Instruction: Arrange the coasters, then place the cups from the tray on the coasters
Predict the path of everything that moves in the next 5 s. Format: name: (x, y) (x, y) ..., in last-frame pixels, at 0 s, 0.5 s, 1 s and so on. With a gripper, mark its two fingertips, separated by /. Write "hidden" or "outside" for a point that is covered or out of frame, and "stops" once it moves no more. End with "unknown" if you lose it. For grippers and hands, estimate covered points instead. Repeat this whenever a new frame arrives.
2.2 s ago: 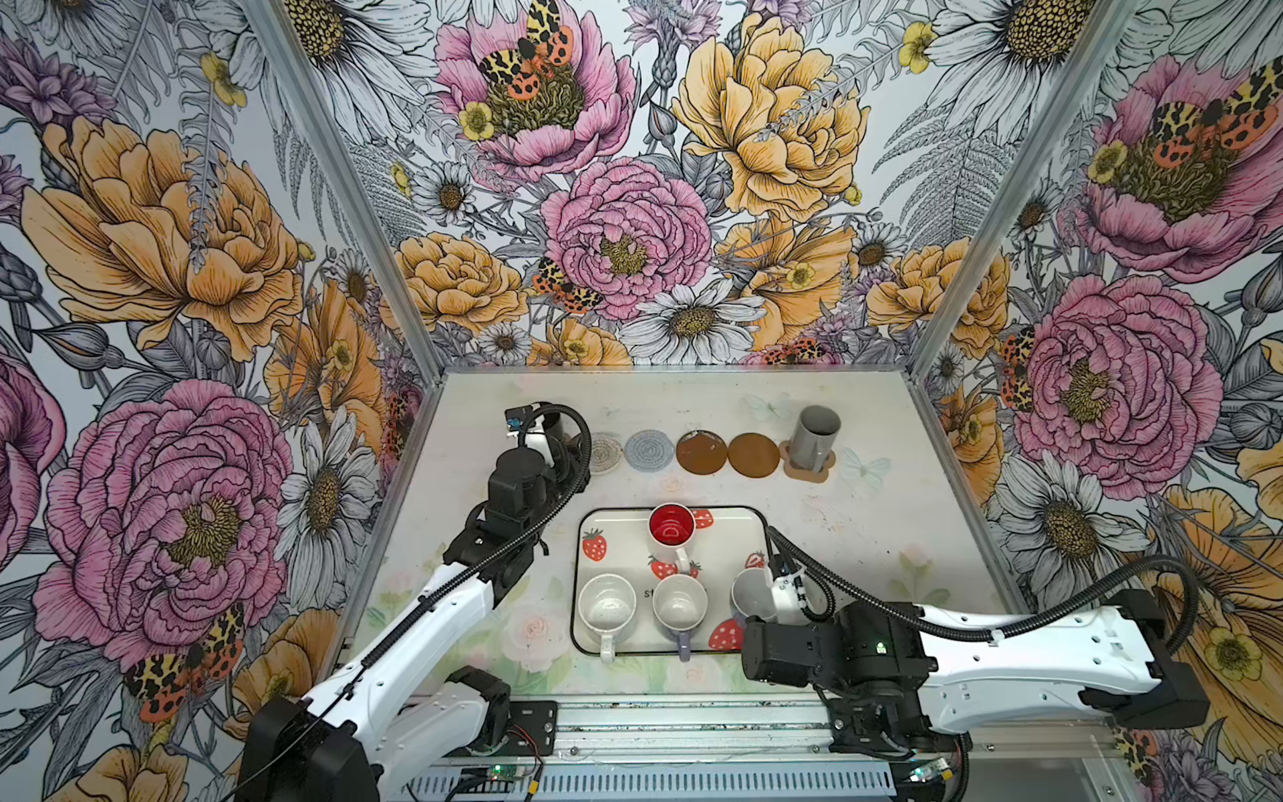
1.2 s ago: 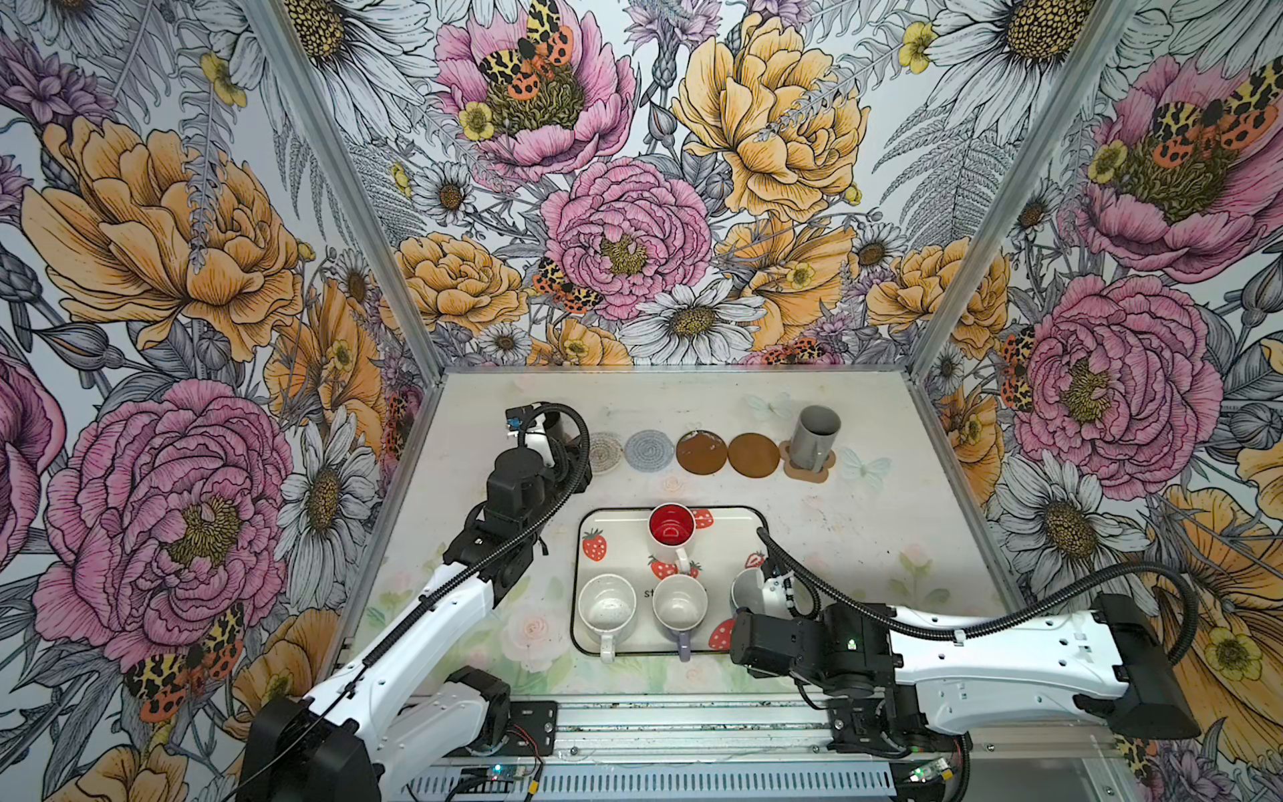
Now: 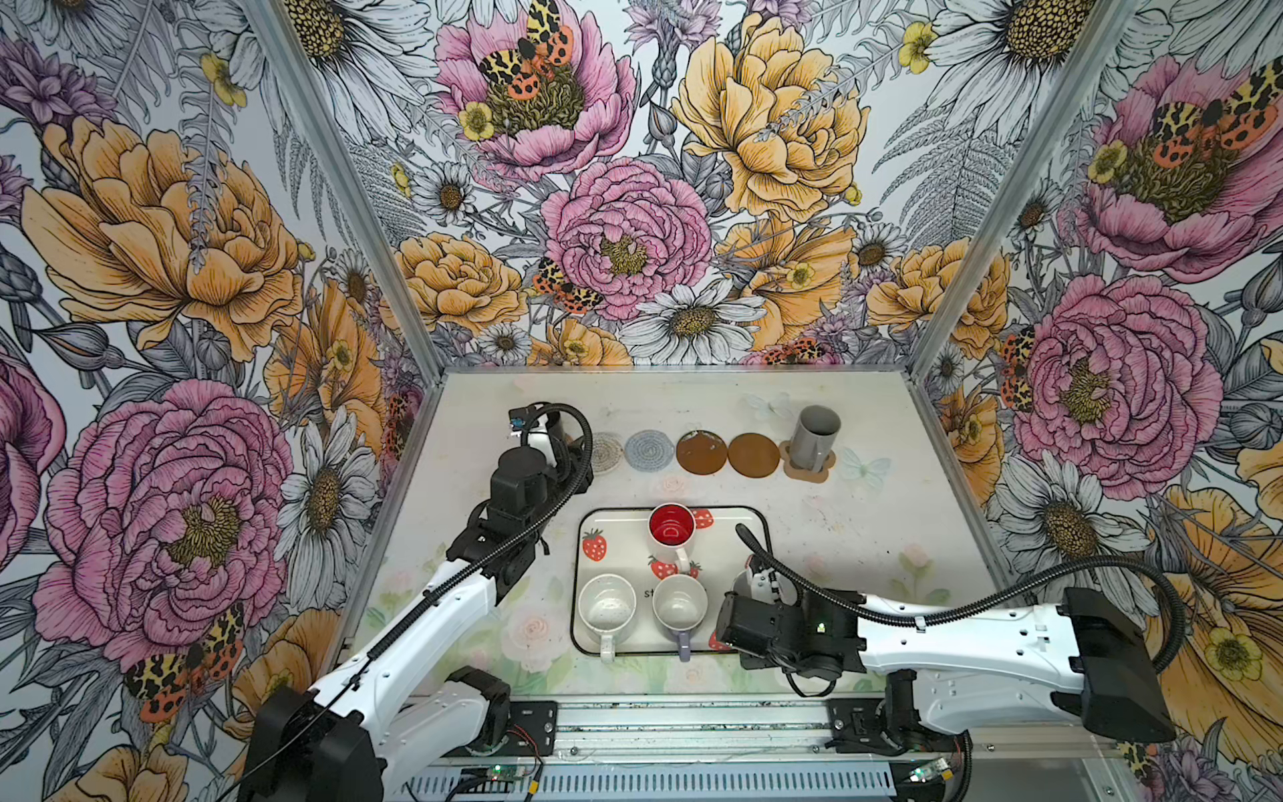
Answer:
light blue mug: (754, 595) (754, 595) (754, 594) (755, 583) (757, 554) (758, 519) (760, 489) (759, 467) (759, 451) (763, 441) (765, 434)
robot's right gripper: (743, 638)/(766, 636) (746, 639)/(761, 637) (749, 638)/(758, 637) (757, 631)/(766, 630) (756, 599)/(764, 598) (761, 564)/(770, 563) (762, 534)/(770, 533) (757, 516)/(765, 516) (754, 485)/(761, 485) (763, 467)/(770, 467) (760, 462)/(767, 462)

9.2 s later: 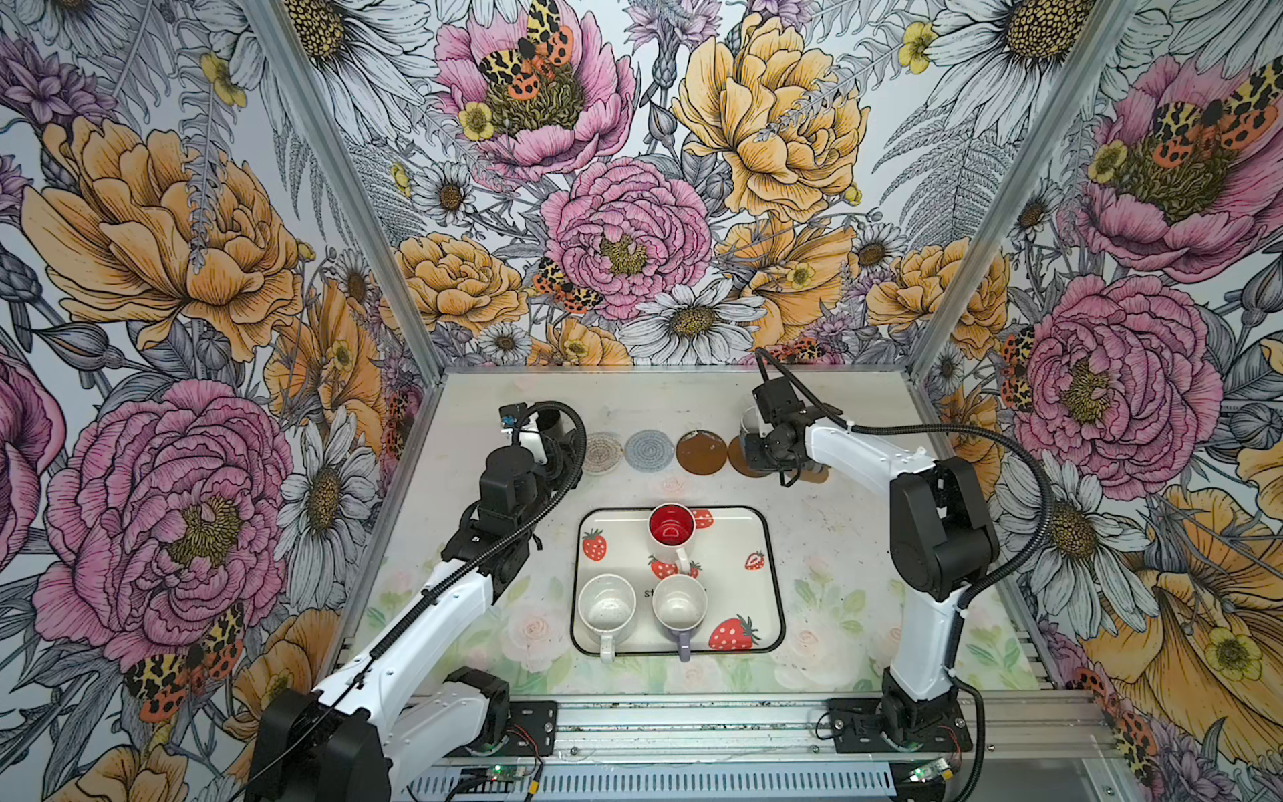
robot's left gripper: (544, 437)/(576, 433) (544, 437)/(576, 433) (541, 435)/(573, 432) (558, 439)/(591, 437) (564, 428)/(602, 426) (569, 460)/(612, 463) (580, 527)/(622, 537) (577, 603)/(618, 614) (574, 639)/(616, 647) (581, 642)/(622, 647) (589, 641)/(621, 644)
robot's right gripper: (755, 461)/(768, 461) (750, 462)/(770, 462) (753, 467)/(779, 468) (743, 437)/(772, 439) (736, 390)/(765, 398) (743, 407)/(771, 416) stops

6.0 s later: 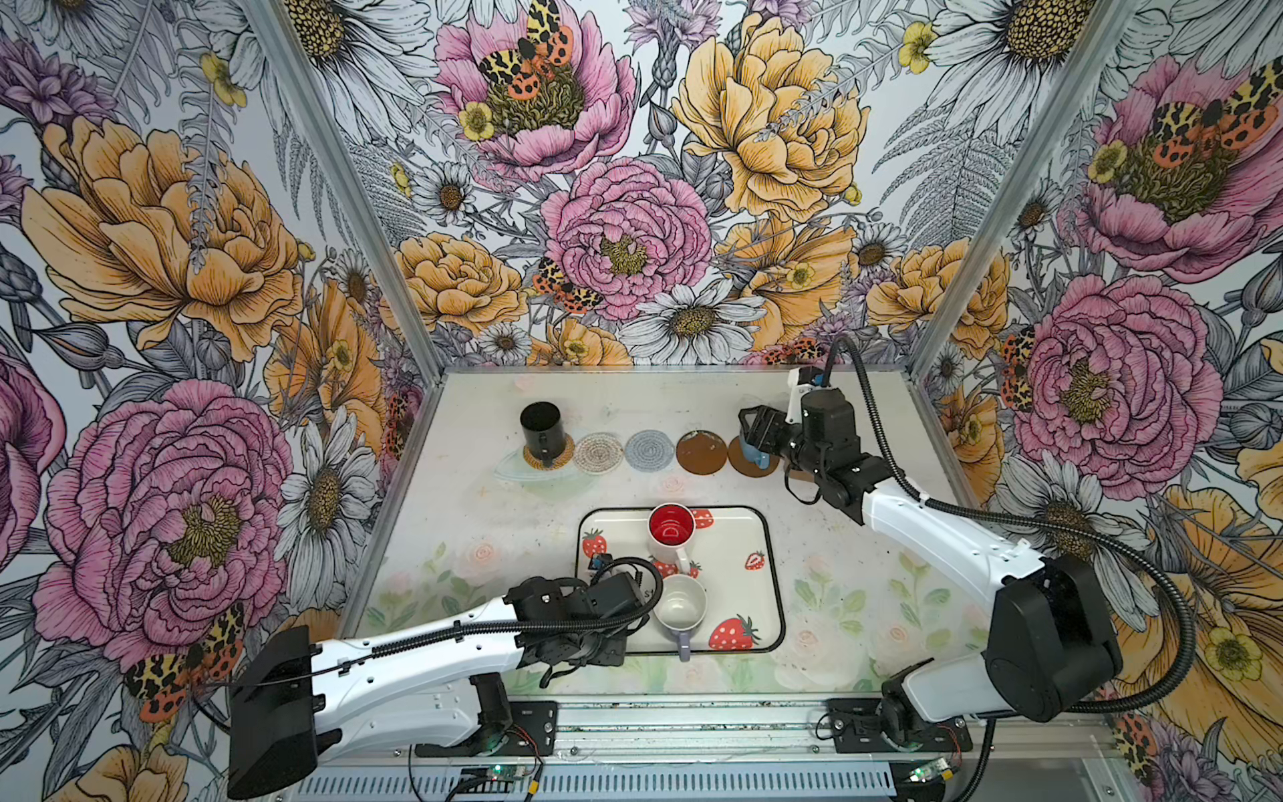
robot's left gripper: (602, 641)/(612, 643) (604, 639)/(615, 641) (603, 628)/(613, 629) (595, 593)/(606, 595) (585, 548)/(595, 548) (582, 506)/(592, 505) (581, 474)/(590, 473) (591, 465)/(600, 464) stops

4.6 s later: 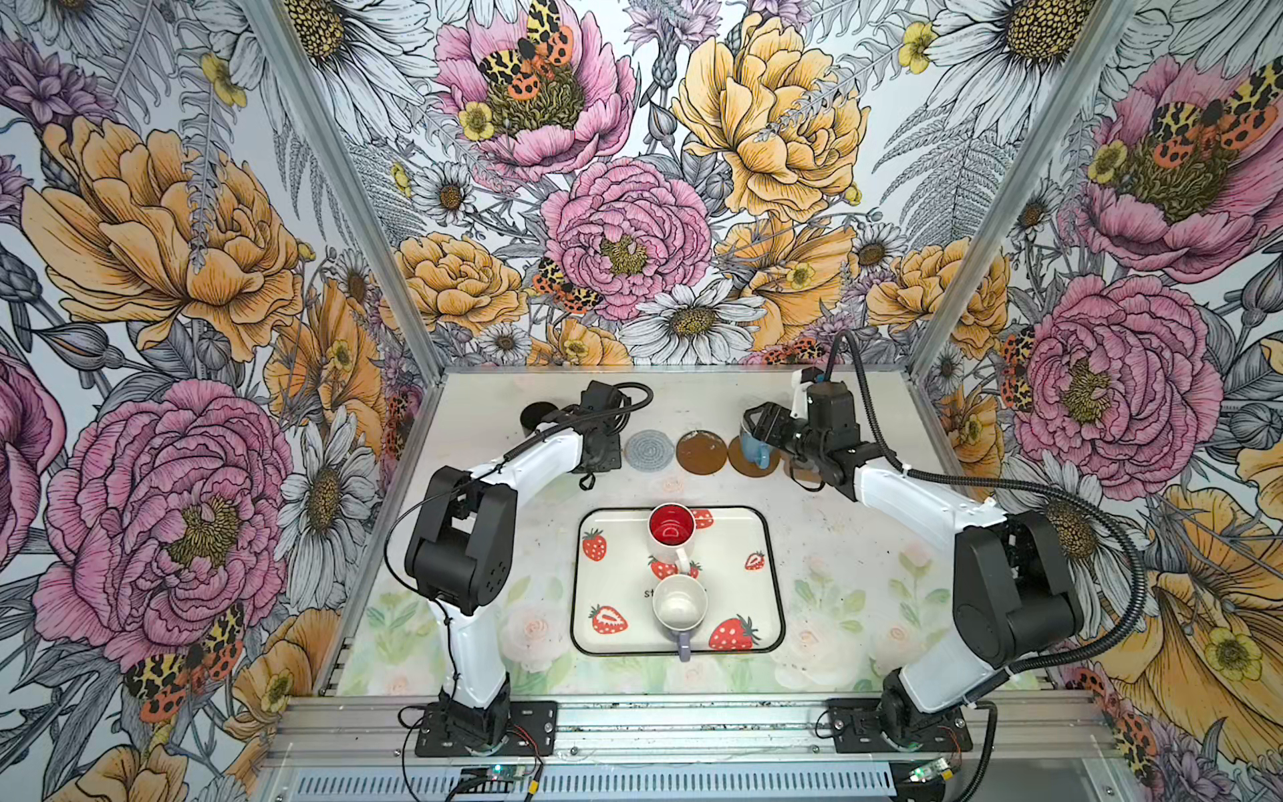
robot's left gripper: (592, 459)/(601, 459) (590, 460)/(599, 460) (589, 461)/(598, 460) (592, 461)/(600, 461) (592, 463)/(600, 462) (591, 462)/(600, 461) (591, 462)/(599, 461) (591, 461)/(600, 460) (584, 457)/(608, 455) (577, 426)/(605, 423) (570, 420)/(605, 416)

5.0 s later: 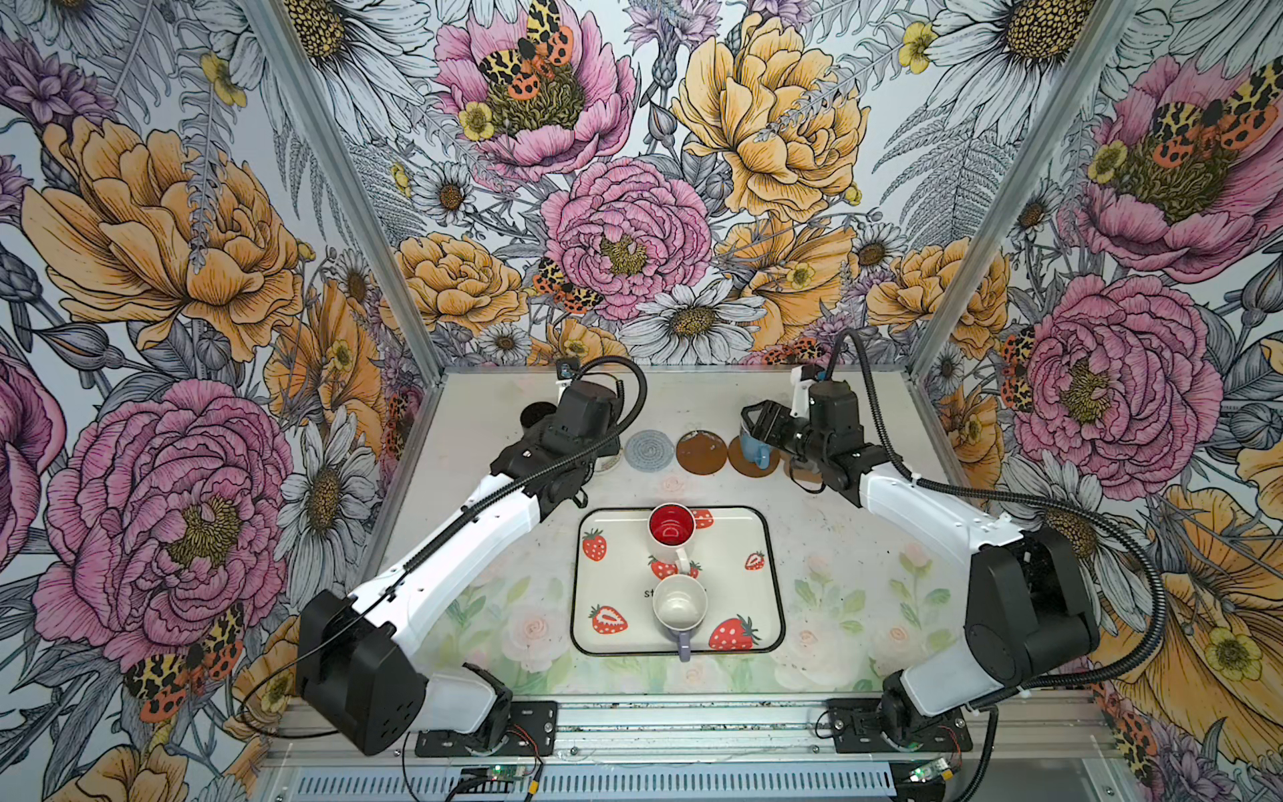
robot's left gripper: (570, 420)/(605, 416) (556, 439)/(597, 432) (543, 439)/(585, 430) (540, 444)/(582, 435) (537, 445)/(579, 435) (520, 449)/(564, 438) stops
robot's right gripper: (742, 411)/(765, 421) (725, 413)/(749, 421) (717, 435)/(745, 437) (701, 531)/(731, 524) (689, 606)/(720, 594) (680, 641)/(713, 628) (675, 653)/(708, 640) (678, 652)/(697, 644) (679, 648)/(695, 642) stops

